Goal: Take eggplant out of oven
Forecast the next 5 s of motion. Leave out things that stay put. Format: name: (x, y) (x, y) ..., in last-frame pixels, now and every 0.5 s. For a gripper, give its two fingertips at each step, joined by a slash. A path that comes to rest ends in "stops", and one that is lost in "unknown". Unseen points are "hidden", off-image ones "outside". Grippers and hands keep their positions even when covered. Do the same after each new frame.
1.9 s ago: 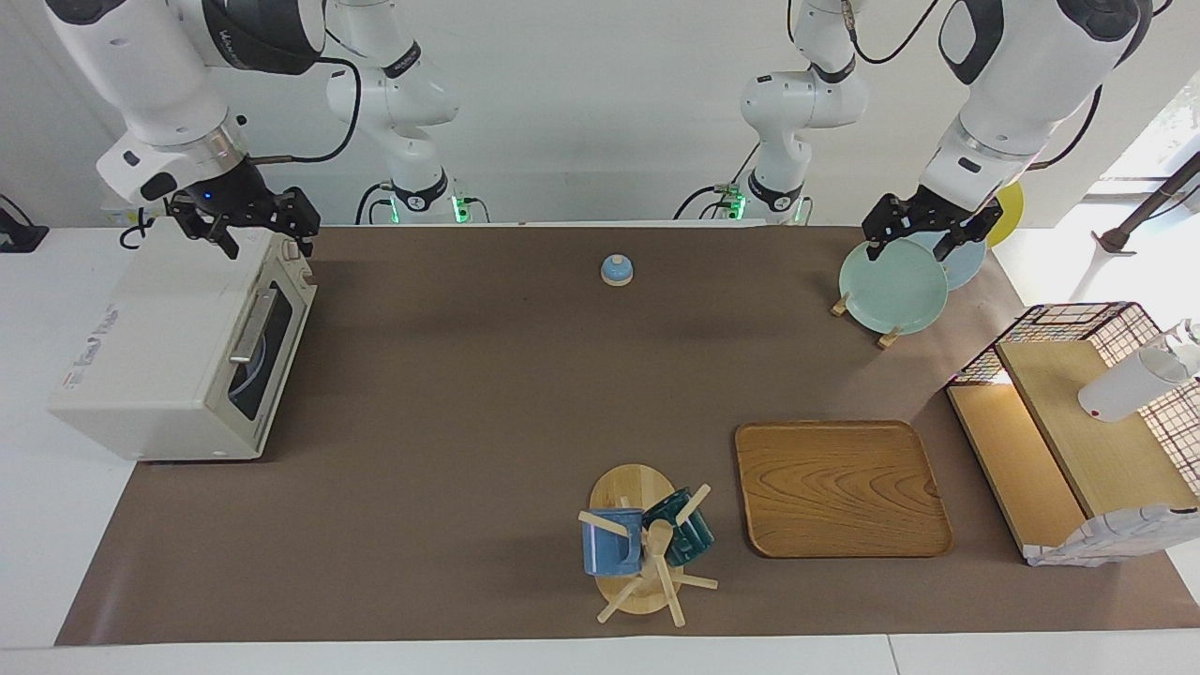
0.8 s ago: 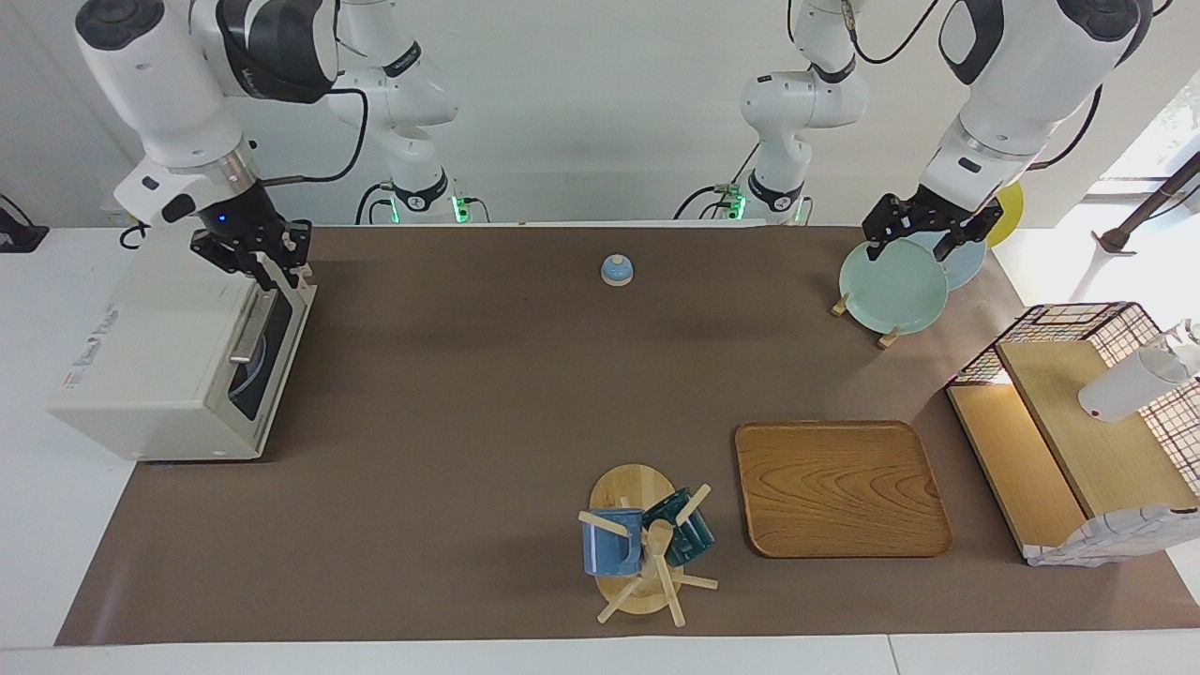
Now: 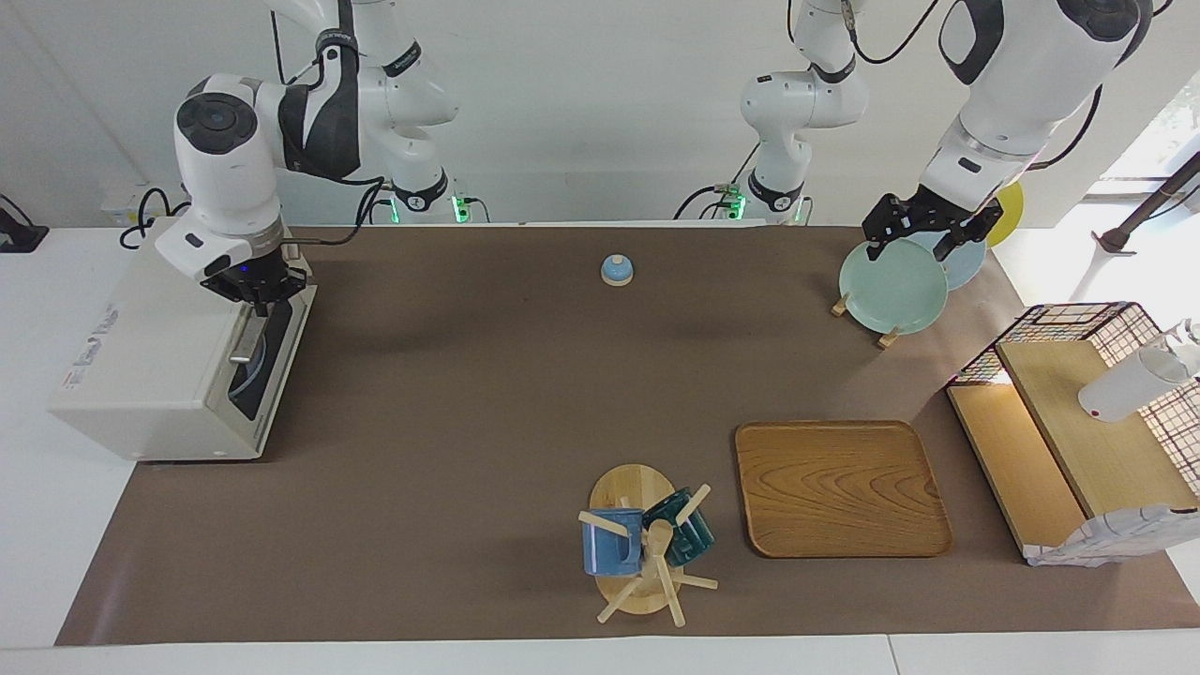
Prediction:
oven door with glass window: (268, 349) (269, 349) (282, 348) (317, 362) (326, 377) stops
light blue plate: (257, 366) (257, 366) (257, 366) (257, 366) (257, 366) (257, 366) (257, 366) (257, 366) (257, 366) (268, 365) (357, 349)
dark purple eggplant: hidden hidden hidden (257, 351) (272, 353) (276, 354) (278, 354) (278, 354) (278, 354) (291, 354) (376, 338)
robot's left gripper: (877, 255)/(939, 255) (877, 255)/(939, 255) (877, 255)/(939, 255) (877, 255)/(939, 255) (877, 255)/(939, 255) (877, 255)/(939, 255) (877, 256)/(939, 255) (873, 261)/(936, 262) (852, 262)/(916, 264) stops
robot's right gripper: (261, 312)/(262, 312) (263, 316)/(264, 316) (292, 326)/(293, 326) (358, 368)/(359, 368) (378, 390)/(379, 390) (392, 390)/(392, 390) (378, 361)/(402, 361) (313, 342)/(345, 341) (307, 351)/(338, 346) (321, 349)/(323, 349) (405, 334)/(407, 334)

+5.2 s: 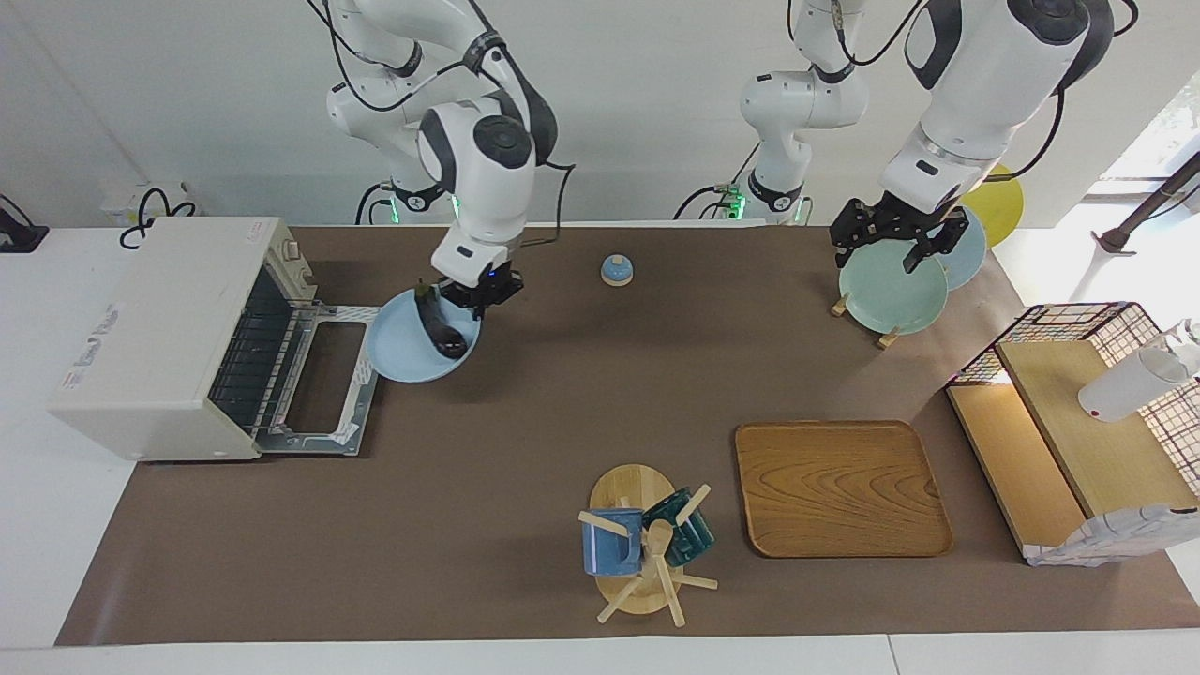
oven door with glass window: (326, 377) (326, 377) (326, 377) (326, 377) (326, 377) (326, 377) (326, 377) (326, 377) (319, 365) (293, 355) (270, 349)
light blue plate: (422, 336) (548, 345) (600, 361) stops
dark purple eggplant: (439, 324) (562, 337) (609, 351) (607, 354) (607, 354) (607, 354) (607, 354) (607, 354) (607, 354) (639, 364) (691, 379)
robot's left gripper: (845, 263)/(908, 267) (841, 280)/(903, 283) (840, 289)/(901, 292) (832, 290)/(893, 293) (708, 328)/(759, 316) (624, 363)/(659, 335) (607, 379)/(630, 344) (612, 385)/(632, 349) (613, 383)/(628, 357) (623, 387)/(633, 371) (689, 402)/(706, 388)
robot's right gripper: (473, 318)/(475, 318) (624, 346)/(626, 346) (644, 351)/(655, 352) (561, 345)/(567, 345) (436, 366)/(440, 367) (396, 376)/(400, 376) (386, 378)/(391, 378) (380, 379)/(385, 379) (369, 366)/(373, 365) (307, 333)/(312, 332) (256, 317)/(264, 316)

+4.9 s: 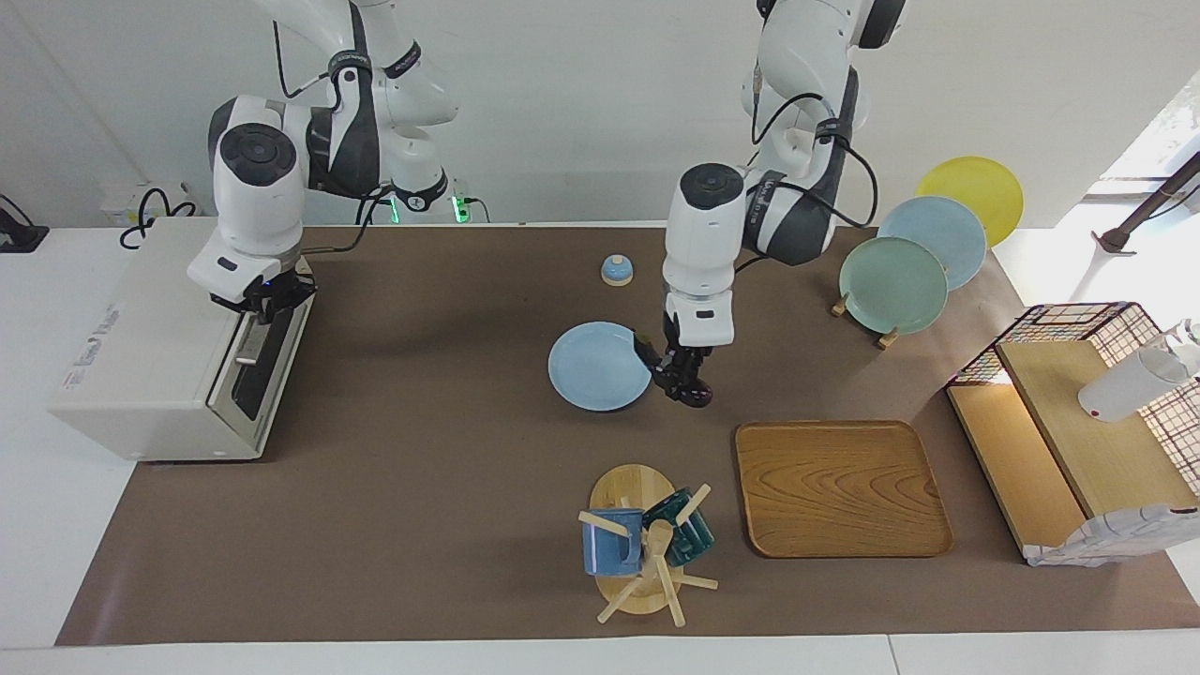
dark purple eggplant: (671, 373) (778, 406) (829, 462) stops
robot's left gripper: (674, 398)/(689, 382) (781, 429)/(801, 418) (829, 483)/(851, 474) (831, 494)/(854, 486) (828, 491)/(851, 484) (817, 490)/(867, 477) (828, 475)/(881, 461) (845, 407)/(905, 396) (862, 326)/(927, 315) (858, 277)/(922, 267) (831, 265)/(891, 258)
robot's right gripper: (261, 318)/(269, 318) (260, 282)/(270, 281) (252, 232)/(300, 227) (257, 232)/(327, 225) (258, 240)/(328, 235) stops

